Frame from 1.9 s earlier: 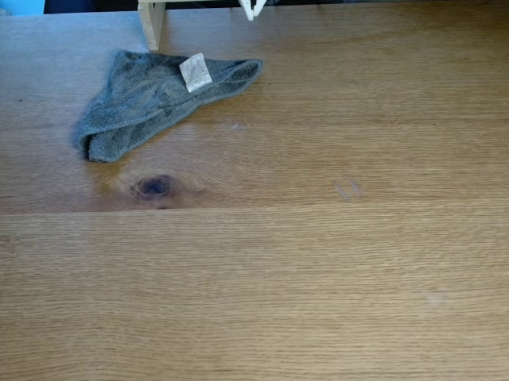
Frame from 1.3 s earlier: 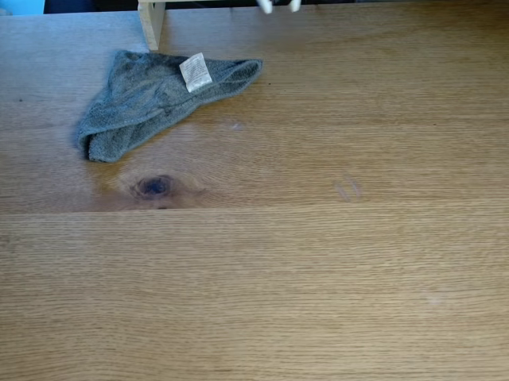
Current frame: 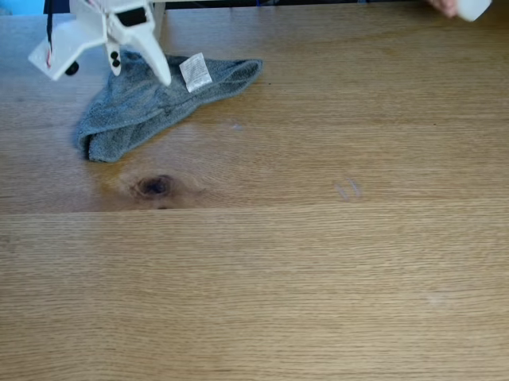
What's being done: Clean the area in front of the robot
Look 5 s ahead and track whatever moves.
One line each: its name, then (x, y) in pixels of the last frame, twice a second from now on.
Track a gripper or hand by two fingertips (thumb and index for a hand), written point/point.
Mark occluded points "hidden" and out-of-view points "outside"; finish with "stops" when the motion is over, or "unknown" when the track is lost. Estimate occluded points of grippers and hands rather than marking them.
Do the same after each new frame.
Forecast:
grey cloth with white label: (154, 97) (139, 104) (122, 110) (121, 94) (165, 59) (279, 37) (296, 80) (303, 113) (262, 123) (237, 111) (247, 103)
white robot gripper: (117, 75)/(168, 84) (101, 94)/(162, 104) (91, 105)/(133, 116) (94, 84)/(117, 96) (99, 60)/(119, 72) outside outside (290, 113)/(309, 107) (245, 127)/(265, 123) (217, 114)/(238, 113) (233, 111)/(253, 107)
human hand: (450, 13)/(461, 7) (416, 45)/(431, 43) (409, 59)/(427, 59) outside outside outside outside outside (506, 52)/(507, 41) outside (506, 98)/(507, 84)

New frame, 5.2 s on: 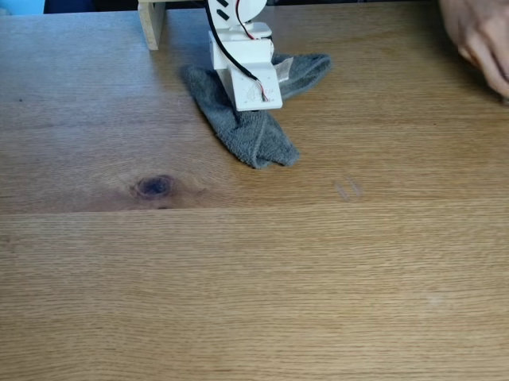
grey cloth with white label: (250, 102) (199, 98) (249, 103) (362, 89) (379, 144) (340, 155) (300, 167) (315, 177) (368, 187) (287, 172) (336, 156)
white robot gripper: (237, 113)/(257, 109) (178, 96)/(197, 99) (223, 97)/(243, 96) (342, 87)/(360, 73) (366, 142)/(382, 128) (326, 156)/(344, 145) (286, 170)/(306, 163) (300, 182)/(319, 174) (350, 194)/(367, 181) (266, 173)/(287, 169) (321, 158)/(341, 151)
human hand: (506, 98)/(507, 84) (506, 48)/(507, 35) outside outside outside outside outside outside outside outside outside

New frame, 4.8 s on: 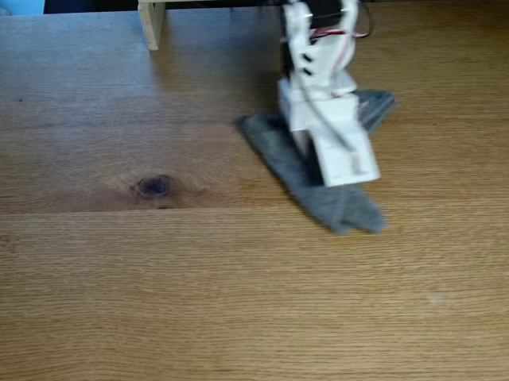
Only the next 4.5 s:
grey cloth with white label: (318, 156) (363, 157) (247, 137) (187, 97) (150, 81) (150, 94) stops
white robot gripper: (305, 158)/(325, 152) (344, 159)/(363, 149) (223, 110)/(247, 108) (157, 82)/(178, 84) (118, 69)/(147, 75) (158, 74)/(192, 78) (258, 72)/(265, 67) (257, 6)/(262, 2) (252, 33)/(257, 29) (254, 20)/(259, 15)

